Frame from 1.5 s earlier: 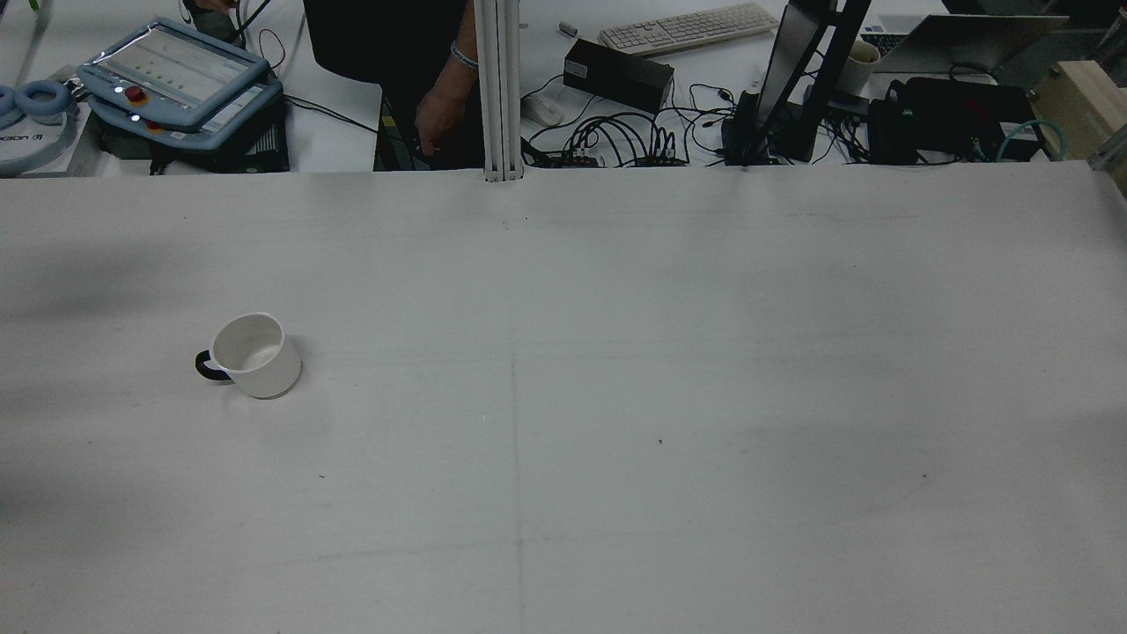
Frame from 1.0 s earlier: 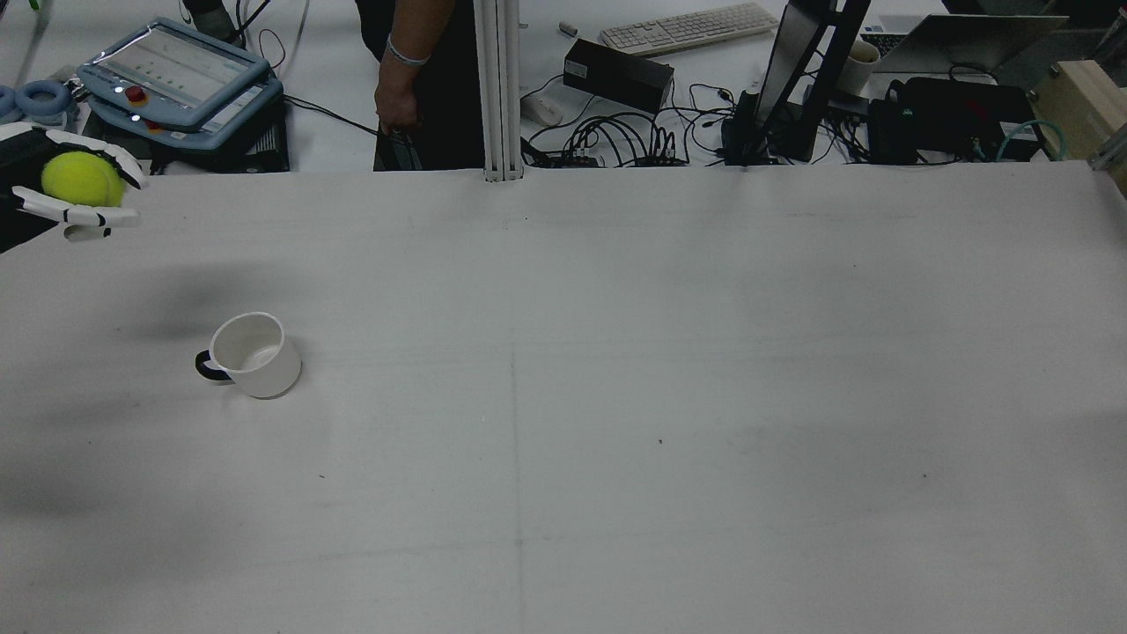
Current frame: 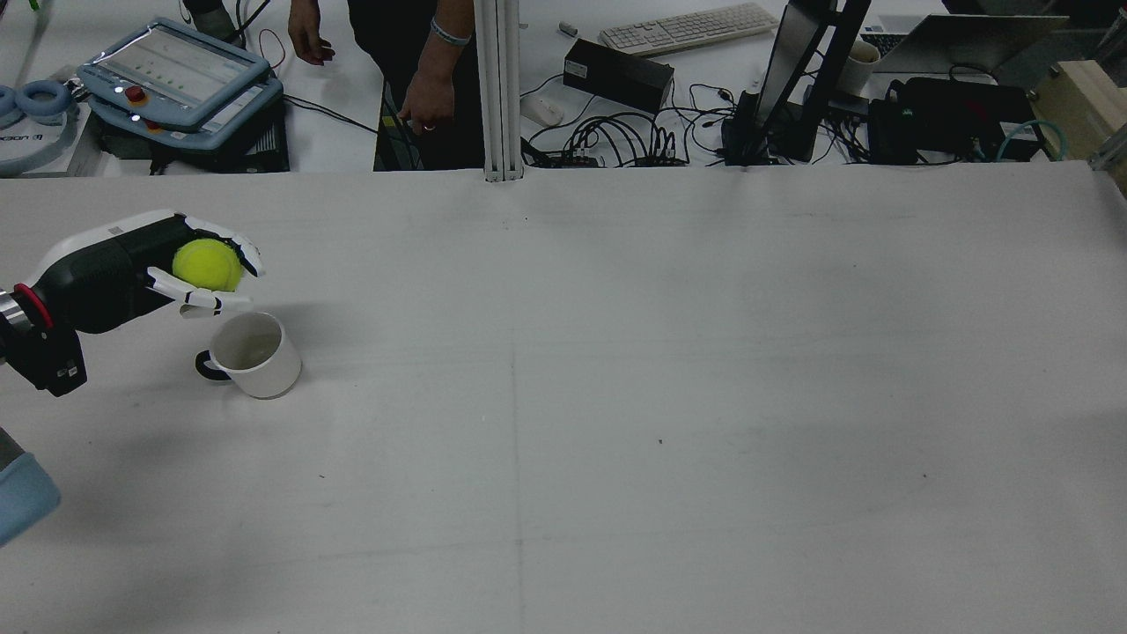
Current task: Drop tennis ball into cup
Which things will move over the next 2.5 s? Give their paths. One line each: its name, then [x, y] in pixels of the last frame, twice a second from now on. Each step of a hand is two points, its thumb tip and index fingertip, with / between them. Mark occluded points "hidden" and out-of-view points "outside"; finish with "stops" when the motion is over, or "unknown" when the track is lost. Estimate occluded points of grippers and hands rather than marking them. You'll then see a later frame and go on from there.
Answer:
yellow tennis ball: [208, 268] [209, 257] [210, 249] [241, 340] [253, 354] [255, 353]
robot hand: [248, 299]/[261, 271] [251, 290]/[264, 262] [257, 282]/[285, 235] [245, 271]/[278, 185] [230, 259]/[257, 165] [74, 126]/[60, 13]

